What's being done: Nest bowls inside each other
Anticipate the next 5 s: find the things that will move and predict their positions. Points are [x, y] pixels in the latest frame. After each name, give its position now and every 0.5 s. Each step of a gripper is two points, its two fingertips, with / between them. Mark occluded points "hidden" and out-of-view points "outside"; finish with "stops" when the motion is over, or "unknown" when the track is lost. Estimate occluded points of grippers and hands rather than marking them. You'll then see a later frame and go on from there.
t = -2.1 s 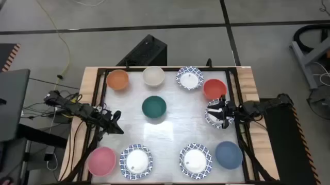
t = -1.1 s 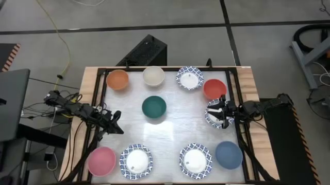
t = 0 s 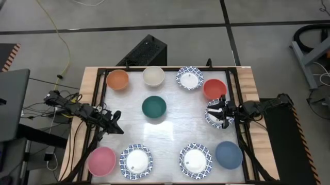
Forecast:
robot's left gripper: [123, 134]/[123, 134] [125, 130]/[125, 130] [127, 110]/[127, 110] [116, 89]/[116, 88] [114, 87]/[113, 87] [107, 78]/[107, 82] [114, 79]/[114, 84] [115, 79]/[116, 84] [117, 83]/[118, 88] stops
robot's right gripper: [207, 112]/[207, 107] [207, 112]/[207, 107] [207, 112]/[207, 107] [212, 106]/[210, 103] [217, 95]/[216, 92] [221, 82]/[222, 78] [220, 88]/[225, 83] [227, 100]/[233, 97] [226, 104]/[231, 99] stops

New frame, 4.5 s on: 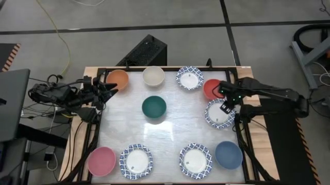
blue patterned paper plate: [220, 114] [220, 114] [220, 114] [219, 114] [210, 114] [195, 119] [196, 146] [197, 158] [197, 162] stops
robot's left gripper: [118, 85]/[119, 90] [117, 84]/[118, 89] [117, 84]/[118, 89] [117, 84]/[119, 89] [116, 82]/[118, 86] [116, 81]/[118, 86] [124, 89]/[126, 94] [128, 93]/[130, 98] stops
robot's right gripper: [228, 106]/[232, 101] [227, 105]/[231, 100] [228, 103]/[233, 99] [230, 105]/[230, 104] [221, 105]/[221, 105] [201, 107]/[201, 107] [208, 137]/[208, 137] [205, 145]/[205, 144] [204, 147]/[204, 147] [202, 148]/[202, 147] [200, 150]/[200, 145]

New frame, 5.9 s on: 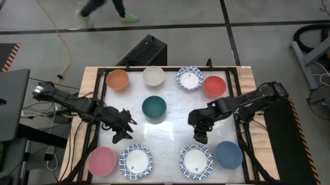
blue patterned paper plate: [136, 162] [136, 162] [136, 161] [135, 157] [135, 154] [136, 149] [137, 146] [137, 147] [139, 147] [151, 136] [166, 117]
robot's left gripper: [133, 133]/[133, 138] [134, 140]/[134, 146] [134, 140]/[134, 146] [136, 148]/[137, 153] [133, 146]/[134, 152] [135, 142]/[137, 148] [130, 125]/[133, 131] [132, 130]/[134, 136] [135, 134]/[135, 134] [145, 126]/[146, 126] [155, 108]/[155, 108]
robot's right gripper: [194, 137]/[194, 132] [194, 136]/[194, 130] [194, 136]/[195, 130] [196, 136]/[197, 130] [197, 138]/[197, 132] [197, 137]/[196, 131] [195, 136]/[195, 129] [195, 136]/[195, 130] [195, 136]/[195, 130] [200, 131]/[200, 125] [202, 111]/[206, 106]

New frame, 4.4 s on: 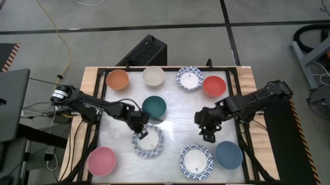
blue patterned paper plate: [148, 141] [166, 117] [170, 115] [174, 113] [178, 112] [185, 120] [193, 142] [199, 161] [198, 162] stops
robot's left gripper: [142, 130]/[142, 130] [155, 110]/[155, 110] [163, 106]/[163, 106] [165, 106]/[165, 106] [167, 106]/[167, 106] [166, 109]/[170, 113] [156, 101]/[159, 107] [147, 97]/[151, 103] [147, 95]/[151, 101] [147, 95]/[150, 102] [154, 92]/[157, 98]
robot's right gripper: [199, 134]/[200, 128] [204, 113]/[207, 108] [193, 111]/[196, 105] [189, 105]/[193, 99] [188, 107]/[188, 107] [193, 112]/[193, 112] [200, 133]/[200, 133] [205, 152]/[205, 152] [202, 154]/[202, 153] [198, 157]/[201, 149] [198, 139]/[201, 132]

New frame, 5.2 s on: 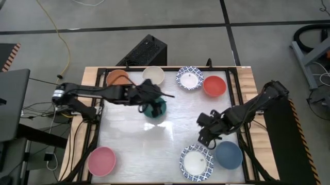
robot's left gripper: [163, 93]/[166, 101] [181, 94]/[182, 102] [182, 90]/[182, 97] [183, 85]/[184, 92] [175, 74]/[176, 82] [149, 55]/[153, 63] [140, 63]/[145, 71] [142, 67]/[146, 74] stops
robot's right gripper: [199, 133]/[203, 126] [202, 123]/[205, 116] [202, 123]/[206, 116] [204, 113]/[209, 107] [198, 93]/[202, 87] [200, 74]/[206, 70] [198, 76]/[204, 73] [199, 80]/[204, 78] [200, 78]/[204, 76] stops

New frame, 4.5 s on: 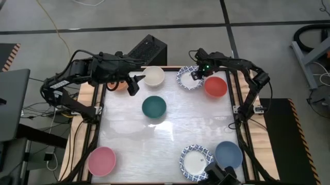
blue patterned paper plate: [190, 78] [191, 78] [191, 79] [192, 80] [189, 79] [186, 78] [188, 107] [194, 143] [197, 159] [198, 164] [198, 162]
robot's left gripper: [141, 67]/[145, 75] [141, 67]/[145, 75] [141, 67]/[145, 75] [141, 67]/[145, 75] [138, 70]/[141, 79] [123, 71]/[127, 77] [122, 76]/[126, 81] [122, 76]/[126, 81] [126, 78]/[131, 83] stops
robot's right gripper: [198, 77]/[204, 75] [199, 77]/[204, 75] [202, 80]/[205, 79] [202, 81]/[202, 81] [199, 70]/[199, 70] [195, 71]/[195, 71] [199, 102]/[199, 102] [204, 136]/[204, 135] [207, 151]/[207, 151] [208, 156]/[208, 156] [207, 152]/[207, 152]

